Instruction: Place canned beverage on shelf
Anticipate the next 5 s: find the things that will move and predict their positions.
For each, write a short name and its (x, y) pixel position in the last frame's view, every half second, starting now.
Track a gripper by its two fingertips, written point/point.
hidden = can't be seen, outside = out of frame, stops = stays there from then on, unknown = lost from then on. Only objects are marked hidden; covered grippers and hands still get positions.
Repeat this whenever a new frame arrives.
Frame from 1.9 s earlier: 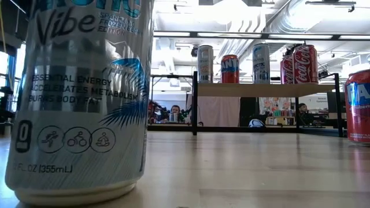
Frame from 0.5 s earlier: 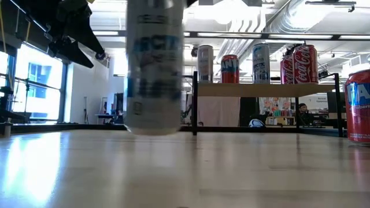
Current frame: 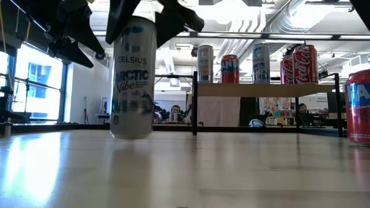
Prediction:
silver Celsius Arctic Vibe can: (133, 78) (143, 88) (130, 87) (118, 88) (127, 98) (176, 78) (224, 63) (244, 61) (246, 75) (248, 90) (247, 101)
robot's right gripper: (117, 42)/(144, 55) (132, 62)/(154, 67) (118, 63)/(135, 70) (110, 57)/(122, 66) (122, 74)/(136, 81) (170, 52)/(184, 57) (219, 44)/(233, 47) (232, 30)/(246, 30) (233, 48)/(250, 51) (236, 72)/(253, 78) (232, 81)/(248, 86)

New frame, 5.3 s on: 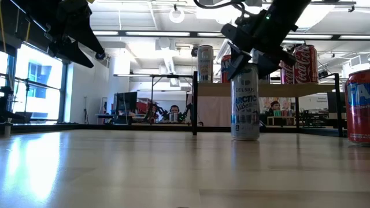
silver Celsius Arctic Vibe can: (245, 102) (245, 102) (245, 102) (247, 102) (247, 102) (250, 87) (261, 50) (275, 38) (276, 48) (274, 55) (272, 58)
robot's right gripper: (229, 80)/(246, 84) (226, 77)/(253, 84) (226, 88)/(255, 92) (233, 86)/(260, 98) (228, 90)/(253, 99) (230, 92)/(246, 99) (241, 44)/(255, 53) (267, 26)/(279, 33) (265, 40)/(279, 45) (262, 50)/(276, 54) (261, 54)/(276, 57)

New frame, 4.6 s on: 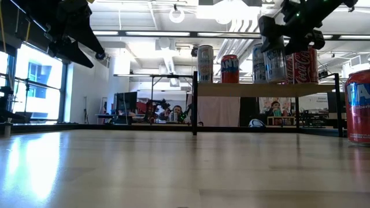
robot's right gripper: (262, 51)/(277, 54) (260, 55)/(275, 58) (259, 55)/(274, 59) (259, 54)/(276, 58) (258, 54)/(277, 59) (255, 52)/(278, 58) (264, 61)/(288, 70) (269, 70)/(295, 82) (293, 81)/(325, 94) (333, 54)/(364, 60) (350, 73)/outside

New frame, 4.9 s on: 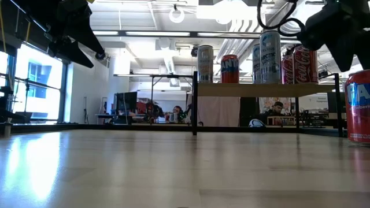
red strawberry Fanta can: (366, 107) (366, 107) (366, 107) (350, 105) (303, 104) (255, 105) (245, 108) (237, 110) stops
robot's right gripper: (346, 71)/outside (359, 87)/outside (348, 97)/outside (334, 94)/(358, 103) (290, 93)/(305, 101) (246, 94)/(258, 100) (227, 100)/(241, 106) (225, 102)/(242, 107) (225, 97)/(250, 100) (230, 77)/(261, 78) (218, 88)/(253, 102)

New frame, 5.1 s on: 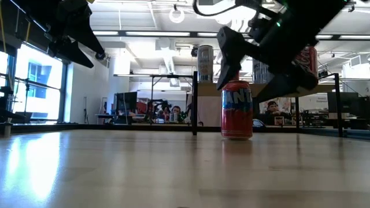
red strawberry Fanta can: (237, 110) (235, 110) (235, 110) (232, 110) (228, 68) (233, 56) (236, 59) (239, 62) stops
robot's right gripper: (219, 88)/(253, 102) (217, 107)/(250, 114) (216, 105)/(246, 114) (219, 105)/(240, 114) (215, 68)/(237, 74) (222, 50)/(241, 55) (226, 56)/(245, 59) (229, 63)/(248, 65) (227, 65)/(246, 68) (223, 67)/(247, 69) (222, 67)/(248, 69)

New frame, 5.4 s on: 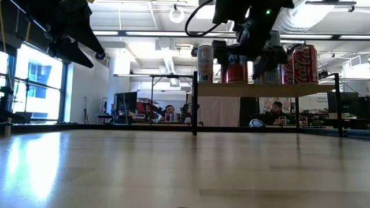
robot's left gripper: (94, 61)/(103, 48) (94, 61)/(103, 48) (94, 61)/(103, 48) (94, 61)/(103, 48) (96, 59)/(112, 37) outside outside outside outside outside outside
robot's right gripper: (224, 76)/(251, 78) (220, 73)/(254, 86) outside/(279, 38) outside/(357, 25) outside outside outside stops

